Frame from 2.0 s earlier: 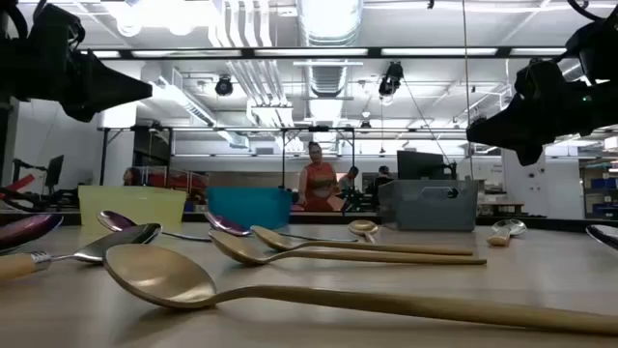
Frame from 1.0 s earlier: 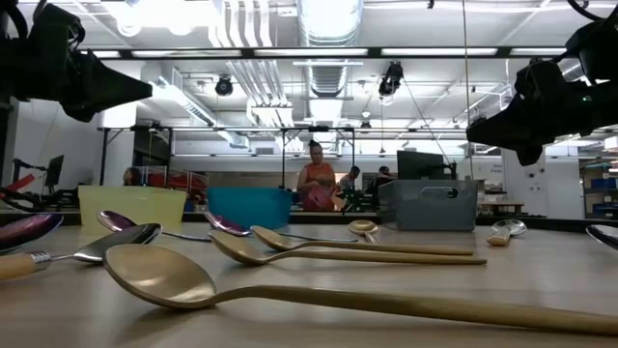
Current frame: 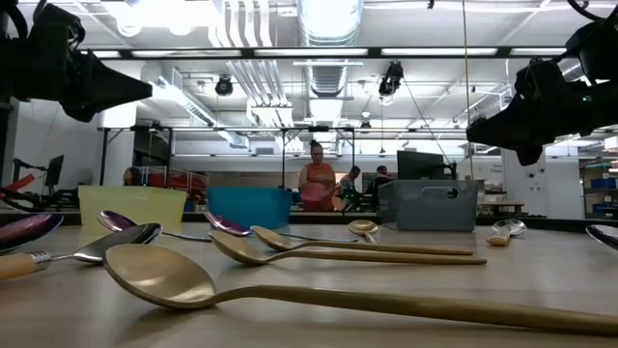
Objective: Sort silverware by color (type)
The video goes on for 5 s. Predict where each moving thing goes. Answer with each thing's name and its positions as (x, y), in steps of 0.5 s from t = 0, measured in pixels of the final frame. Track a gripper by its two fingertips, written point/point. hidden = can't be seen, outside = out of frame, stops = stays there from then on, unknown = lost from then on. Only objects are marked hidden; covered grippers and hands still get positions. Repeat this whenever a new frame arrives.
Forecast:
robot's left gripper: (151, 92)/(151, 91) (151, 92)/(151, 91) (151, 92)/(151, 91) (152, 74)/(151, 70) (150, 61)/(150, 57) (142, 22)/(141, 18) outside (176, 43)/(176, 42) (172, 50)/(172, 50) stops
robot's right gripper: (470, 155)/(471, 157) (470, 155)/(471, 157) (470, 155)/(471, 157) (466, 145)/(467, 148) (451, 91)/(451, 98) (440, 113)/(443, 117) (433, 118)/(437, 122) (440, 120)/(446, 125) (494, 172)/(503, 173) (496, 222)/(503, 222) (490, 212)/(510, 211)

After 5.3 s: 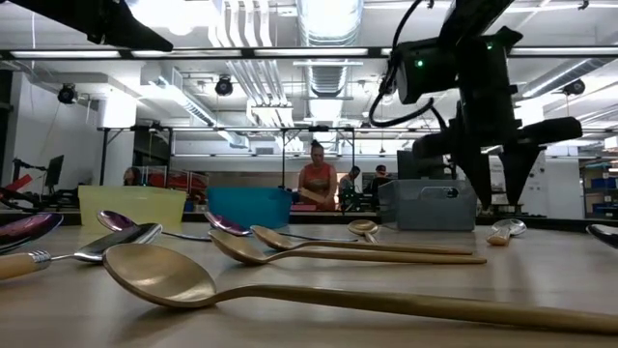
silver spoon with wooden handle: (505, 231) (505, 231) (506, 231) (514, 233) (518, 234) (519, 235) (519, 235) (519, 235) (519, 235) (519, 234) (504, 222)
robot's right gripper: (492, 209)/(514, 206) (498, 225)/(522, 223) (497, 243)/(518, 243) (507, 244)/(512, 244) (496, 221)/(498, 221) (482, 189)/(482, 189) (457, 180)/(457, 180) (490, 214)/(491, 214) (488, 226)/(503, 228) (476, 256)/(492, 252) (476, 245)/(477, 245)

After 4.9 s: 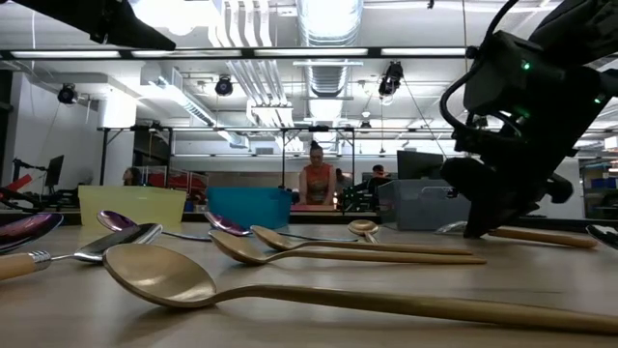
silver spoon with wooden handle: (516, 233) (455, 179) (395, 126) (335, 72) (323, 56) (311, 40) (306, 35) (278, 16) hidden hidden hidden
robot's left gripper: (175, 48)/(175, 48) (178, 38)/(178, 38) (197, 20)/(196, 17) (229, 31)/(229, 29) (260, 49)/(263, 40) (300, 63)/(305, 48) (312, 56)/(312, 55) (305, 9)/(304, 6) outside outside outside
robot's right gripper: (479, 253)/(481, 253) (431, 152)/(431, 153) (366, 34)/(366, 34) (327, 50)/(327, 50) (308, 9)/(308, 9) outside outside outside outside outside outside

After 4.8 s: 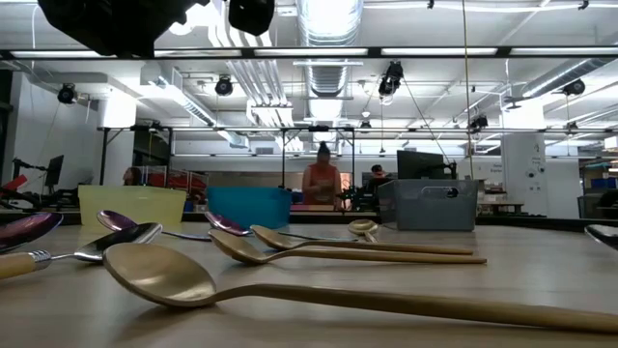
silver spoon with wooden handle: hidden hidden hidden (290, 14) (404, 119) (479, 201) (467, 232) (467, 232) (467, 232) (462, 232) (427, 202)
robot's left gripper: outside outside outside (255, 6)/outside (256, 59)/(257, 47) (246, 47)/(248, 37) (242, 50)/(242, 42) (242, 51)/(241, 44) (243, 46)/(243, 38) stops
robot's right gripper: outside outside outside outside (412, 132)/(413, 132) (470, 209)/(471, 208) (448, 205)/(454, 203) (441, 196)/(457, 197) (442, 239)/(461, 240) (450, 242)/(453, 242) (415, 210)/(418, 210)

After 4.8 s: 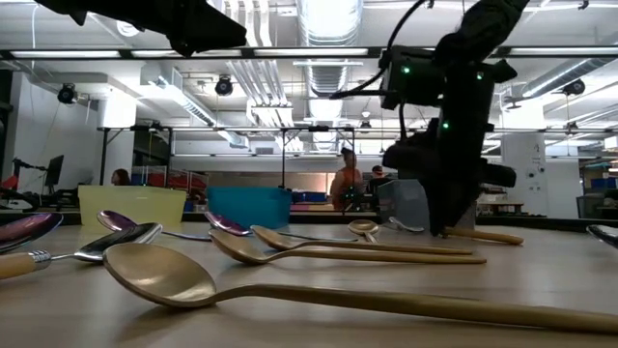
silver spoon with wooden handle: (455, 232) (386, 157) (351, 116) (398, 135) (423, 155) (433, 175) (438, 191) (436, 200) stops
robot's left gripper: (244, 42)/(244, 35) (244, 43)/(244, 36) (244, 44)/(243, 37) (243, 47)/(243, 40) (243, 47)/(242, 41) (243, 47)/(242, 41) (243, 47)/(242, 41) (243, 48)/(242, 42) (226, 108)/(228, 97) (191, 126)/(196, 105) (60, 107)/(77, 67)
robot's right gripper: (436, 232)/(439, 232) (362, 156)/(365, 157) (340, 118)/(342, 120) (392, 143)/(394, 144) (421, 164)/(424, 165) (425, 182)/(427, 182) (425, 197)/(429, 198) (424, 189)/(430, 190) (375, 132)/(378, 134) (346, 75)/(347, 77) (348, 86)/(349, 87)

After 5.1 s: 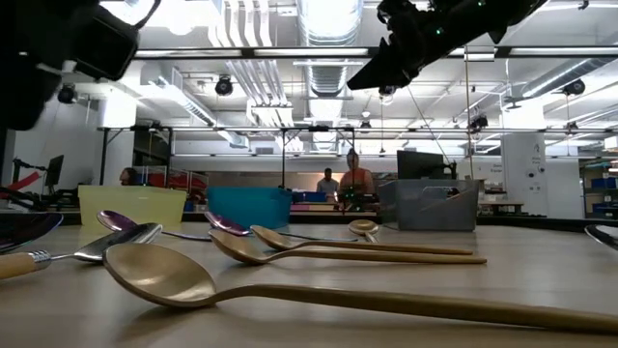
iridescent purple spoon: (21, 233) (21, 233) (21, 233) (21, 233) (21, 233) (21, 233) (25, 233) (31, 208) (95, 111) (193, 112) (218, 139)
robot's left gripper: (27, 111)/(48, 71) outside outside outside outside outside outside outside (108, 110)/(108, 110) (203, 115)/(203, 115) (222, 152)/(222, 152)
robot's right gripper: (348, 86)/(349, 87) (348, 86)/(349, 87) (348, 86)/(349, 88) (349, 87)/(350, 89) (349, 87)/(350, 89) (349, 87)/(350, 89) (349, 87)/(350, 89) (349, 87)/(350, 89) (349, 88)/(350, 89) (356, 99)/(357, 101) (382, 106)/(382, 107)

